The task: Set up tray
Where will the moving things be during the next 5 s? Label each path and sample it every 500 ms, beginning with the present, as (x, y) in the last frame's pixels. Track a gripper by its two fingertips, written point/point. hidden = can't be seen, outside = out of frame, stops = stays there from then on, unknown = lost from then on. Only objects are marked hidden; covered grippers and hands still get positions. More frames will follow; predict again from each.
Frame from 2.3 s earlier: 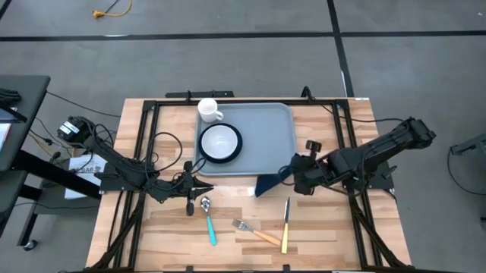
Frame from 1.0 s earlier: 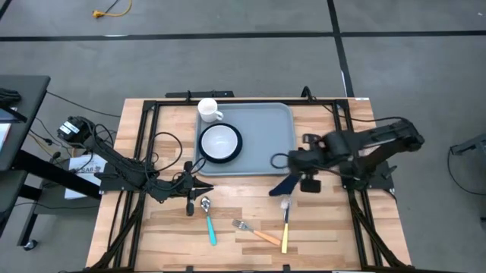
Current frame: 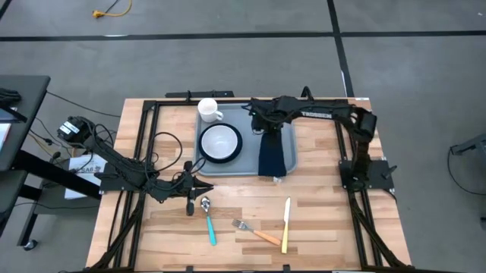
dark blue napkin: (272, 153) (268, 150) (264, 147) (261, 144) stops
robot's left gripper: (214, 186)/(214, 187) (214, 186)/(214, 187) (214, 186)/(214, 187) (214, 186)/(214, 187) (214, 185)/(214, 187) (213, 180)/(213, 181) (200, 191)/(199, 192) (202, 181)/(201, 182) (201, 181)/(200, 183) (196, 186)/(195, 188) (185, 191)/(185, 192)
robot's right gripper: (268, 132)/(268, 132) (260, 124)/(260, 124) (260, 127)/(260, 126) (262, 127)/(263, 118) (275, 144)/(278, 135) (260, 186)/(260, 174) (257, 198)/(260, 186) (253, 212)/(256, 201) (251, 213)/(254, 202) (245, 229)/(248, 217) (246, 233)/(250, 222)

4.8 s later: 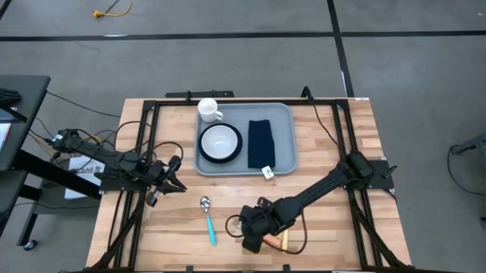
orange-handled fork: (257, 232) (257, 232) (257, 232) (257, 231) (254, 222) (249, 194) (249, 157) (257, 137) (257, 136) (257, 141) (260, 143)
robot's right gripper: (246, 232)/(250, 221) (247, 231)/(251, 220) (249, 234)/(252, 223) (251, 226)/(252, 224) (248, 224)/(249, 223) (249, 200)/(249, 200) (248, 152)/(248, 152) (251, 129)/(251, 129) (254, 128)/(254, 128) (253, 134)/(253, 134) (257, 137)/(257, 137)

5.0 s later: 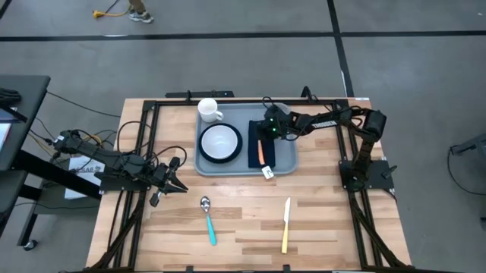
robot's right gripper: (257, 137)/(257, 137) (261, 138)/(261, 138) (260, 140)/(261, 140) (258, 138)/(259, 138) (261, 141)/(264, 141) (259, 140)/(261, 140) (251, 133)/(253, 132) (266, 130)/(267, 129) (260, 135)/(262, 135) (256, 138)/(262, 136) (255, 138)/(261, 135)

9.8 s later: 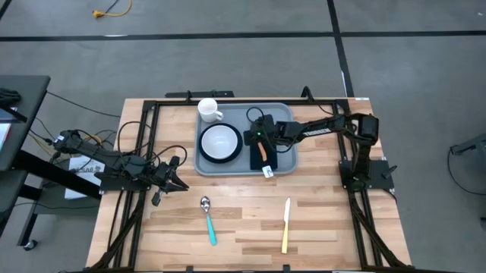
robot's left gripper: (189, 188)/(188, 189) (189, 188)/(188, 189) (189, 188)/(188, 189) (189, 188)/(188, 189) (189, 188)/(188, 189) (189, 188)/(188, 189) (189, 188)/(188, 189) (189, 188)/(188, 190) (185, 196)/(184, 197) (183, 204)/(182, 206) (192, 210)/(190, 213)
robot's right gripper: (256, 133)/(256, 133) (264, 136)/(264, 136) (261, 137)/(261, 137) (263, 138)/(263, 138) (261, 138)/(261, 138) (261, 138)/(261, 138) (260, 137)/(263, 138) (263, 137)/(267, 137) (261, 173)/(265, 171) (254, 192)/(257, 190) (250, 194)/(253, 191)

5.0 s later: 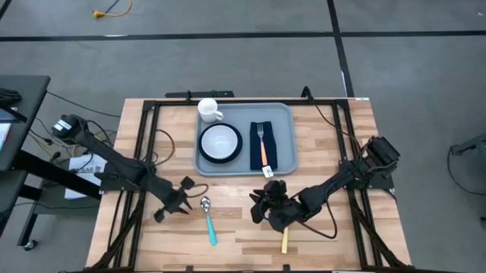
teal-handled spoon: (209, 221) (209, 221) (209, 221) (209, 221) (208, 222) (213, 214) (221, 199) (229, 188) (229, 181) (229, 175) (229, 174)
robot's left gripper: (192, 210)/(190, 213) (205, 213)/(201, 217) (207, 213)/(202, 217) (209, 206)/(204, 210) (211, 208)/(206, 213) (208, 209)/(208, 210) (218, 188)/(218, 189) (223, 177)/(222, 178) (222, 173)/(222, 173) (222, 166)/(222, 166) (222, 167)/(222, 167)
robot's right gripper: (250, 194)/(253, 191) (251, 197)/(254, 194) (251, 198)/(254, 194) (251, 198)/(254, 194) (251, 198)/(254, 194) (251, 198)/(254, 194) (247, 200)/(250, 197) (238, 200)/(240, 195) (241, 192)/(242, 186) (241, 185)/(243, 179) (242, 183)/(243, 178)

